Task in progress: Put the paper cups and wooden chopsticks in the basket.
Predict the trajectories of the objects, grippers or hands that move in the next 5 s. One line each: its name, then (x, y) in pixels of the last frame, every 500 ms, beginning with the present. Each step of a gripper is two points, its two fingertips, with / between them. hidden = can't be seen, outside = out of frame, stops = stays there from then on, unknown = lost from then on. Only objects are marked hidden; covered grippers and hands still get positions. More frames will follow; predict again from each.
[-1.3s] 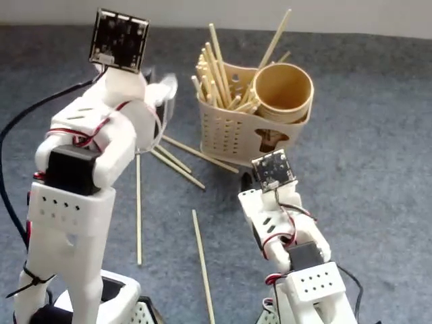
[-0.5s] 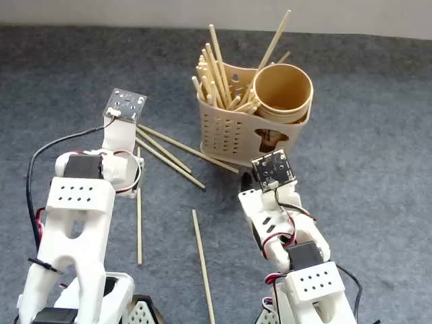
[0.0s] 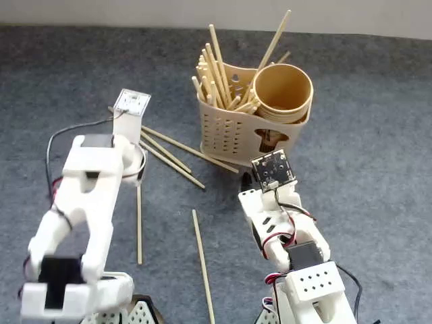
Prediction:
wooden chopstick: (203, 268) (203, 268) (203, 268) (203, 268) (210, 269) (217, 271) (225, 217) (234, 128) (243, 38) (249, 49) (247, 62)
wooden chopstick: (139, 205) (131, 204) (124, 203) (116, 202) (111, 203) (107, 204) (104, 204) stops
left gripper: (124, 177)/(140, 178) (122, 174)/(135, 175) (120, 171)/(130, 172) (117, 169)/(125, 169) (111, 169)/(117, 169) (104, 169)/(110, 169) (101, 169)/(106, 169) stops
right gripper: (246, 173)/(256, 171) (229, 191)/(240, 186) (213, 208)/(224, 201) (196, 226)/(208, 216) (196, 229)/(205, 222) (196, 232)/(202, 227) (214, 180)/(221, 177) (246, 90)/(254, 88) (277, 0)/(287, 0) (271, 0)/(286, 0) (287, 6)/(301, 6)

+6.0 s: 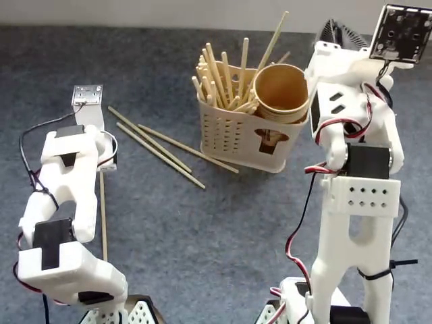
wooden chopstick: (103, 204) (112, 149) (121, 94) (169, 74) (216, 54) (226, 81) (232, 97) stops
left gripper: (99, 168)/(104, 168) (108, 110)/(114, 110) (117, 53)/(124, 51) (161, 26)/(169, 26) (205, 0)/(215, 0) (215, 11)/(234, 16) (195, 38)/(218, 43) (128, 89)/(148, 87) (118, 133)/(139, 133) (125, 129)/(145, 131) (129, 131)/(147, 133)
right gripper: (331, 20)/(337, 22) (342, 83)/(348, 85) (352, 147)/(358, 149) (343, 175)/(349, 177) (334, 202)/(340, 205) stops

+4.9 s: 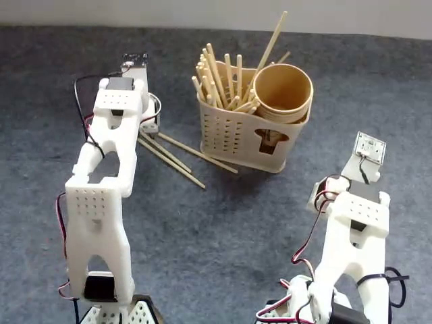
wooden chopstick: (150, 139) (143, 132) (137, 126) (130, 119) hidden hidden hidden hidden (220, 54) (217, 57) (218, 76)
wooden chopstick: (161, 155) hidden hidden hidden hidden hidden hidden hidden hidden (114, 179) (114, 179)
left gripper: (130, 134)/(149, 135) (129, 122)/(143, 123) (128, 110)/(138, 110) (127, 98)/(133, 98) (149, 65)/(155, 65) (170, 33)/(177, 33) (192, 0)/(199, 0) (223, 0)/(231, 0) (224, 3)/(233, 4) (211, 7)/(220, 7) (206, 29)/(221, 31)

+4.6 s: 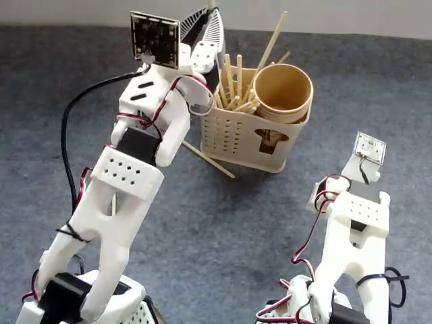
wooden chopstick: (216, 57) (219, 80) (220, 89) stops
wooden chopstick: (114, 179) (114, 179) (114, 179) (114, 179) (114, 179) hidden hidden hidden (121, 145) (140, 122) (177, 62)
left gripper: (208, 7)/(217, 8) (205, 34)/(222, 37) (160, 57)/(181, 60) (114, 98)/(136, 101) (94, 144)/(115, 146) (98, 146)/(115, 149) (102, 148)/(116, 151) (99, 137)/(106, 138) (117, 114)/(123, 115) (141, 87)/(148, 88) (177, 35)/(184, 34)

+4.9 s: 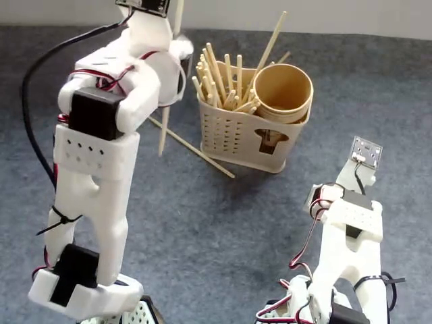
wooden chopstick: (171, 71) (201, 25) (220, 19) (220, 51) (216, 67) (216, 80) (217, 90) stops
left gripper: (172, 40)/(180, 40) (196, 12)/(204, 11) (213, 0)/(221, 0) (214, 22)/(222, 22) (212, 24)/(226, 24) (176, 26)/(189, 27) (130, 38)/(141, 39) (122, 91)/(136, 89) (136, 121)/(151, 117) (146, 125)/(160, 120) (153, 124)/(163, 120)

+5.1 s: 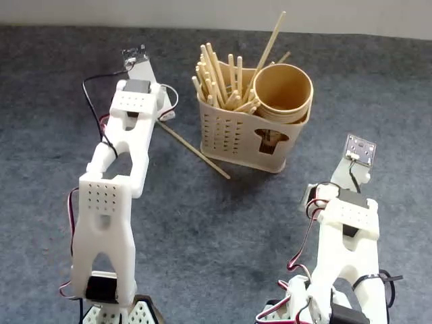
wooden chopstick: (188, 145) (163, 162) (159, 142) (150, 99) (148, 38) (193, 25) (222, 25) (225, 41) (227, 56) (245, 89) (260, 111)
left gripper: (153, 123)/(162, 119) (151, 123)/(157, 122) (144, 102)/(151, 101) (134, 58)/(140, 57) (124, 0)/(132, 0) (178, 0)/(185, 0) (215, 0)/(222, 0) (221, 0)/(230, 0) (219, 0)/(235, 0) (213, 0)/(234, 0) (136, 6)/(157, 5)

